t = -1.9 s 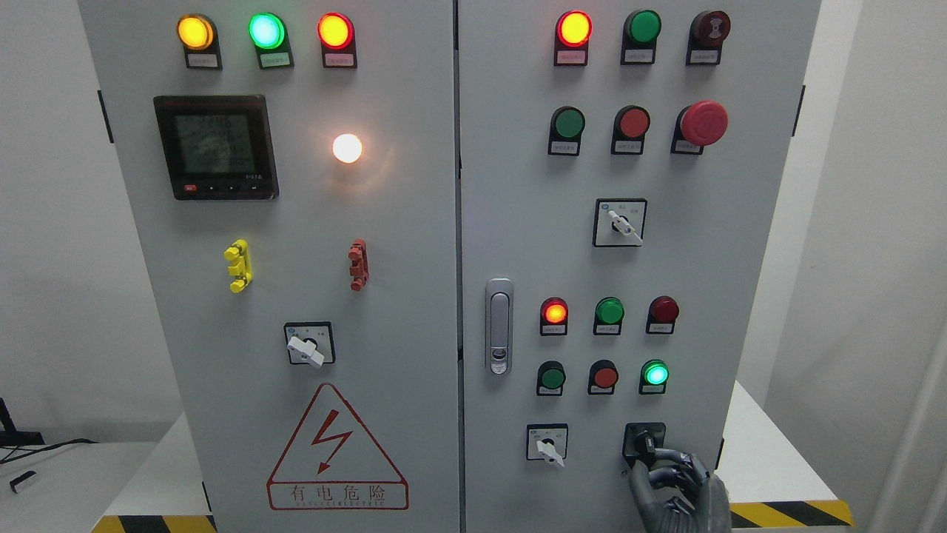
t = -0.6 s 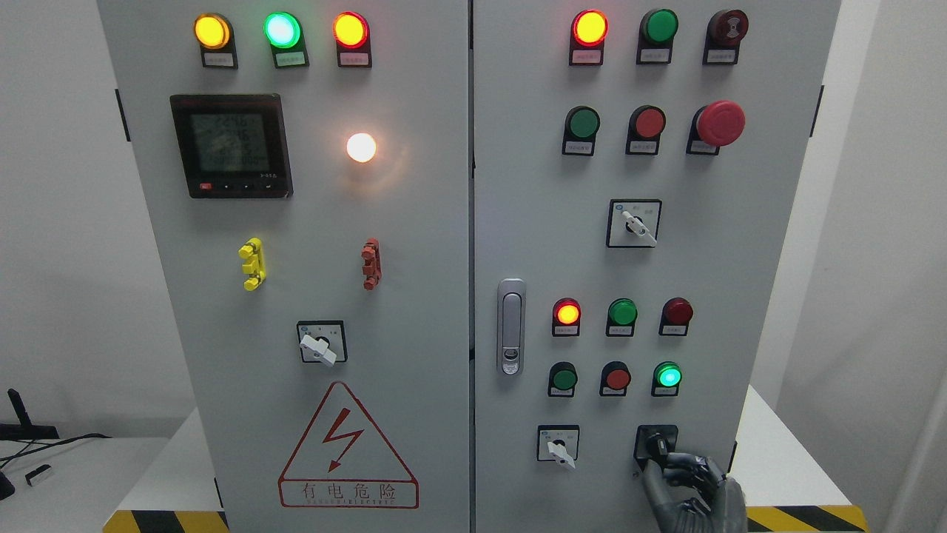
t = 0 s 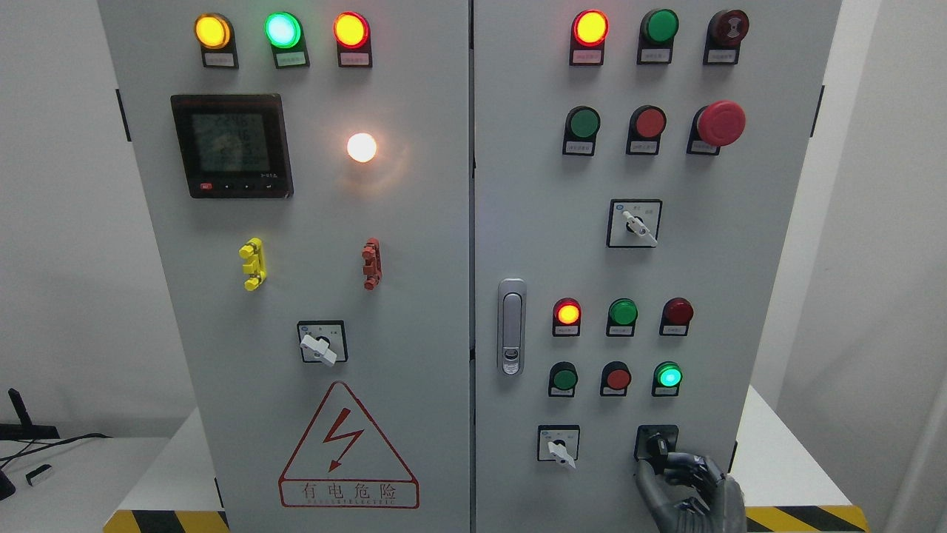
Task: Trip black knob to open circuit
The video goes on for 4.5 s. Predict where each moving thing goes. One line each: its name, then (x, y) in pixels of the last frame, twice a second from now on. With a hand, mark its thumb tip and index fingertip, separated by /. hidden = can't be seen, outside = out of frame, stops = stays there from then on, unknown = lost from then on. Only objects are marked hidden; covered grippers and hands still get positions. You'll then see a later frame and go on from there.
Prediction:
five-fingered robot hand: (642, 465)/(663, 459) (644, 465)/(663, 459) (645, 468)/(667, 456) (649, 474)/(669, 473) (654, 480)/(672, 478) (646, 508)/(669, 476) (646, 530)/(674, 483) (651, 532)/(676, 496) outside outside

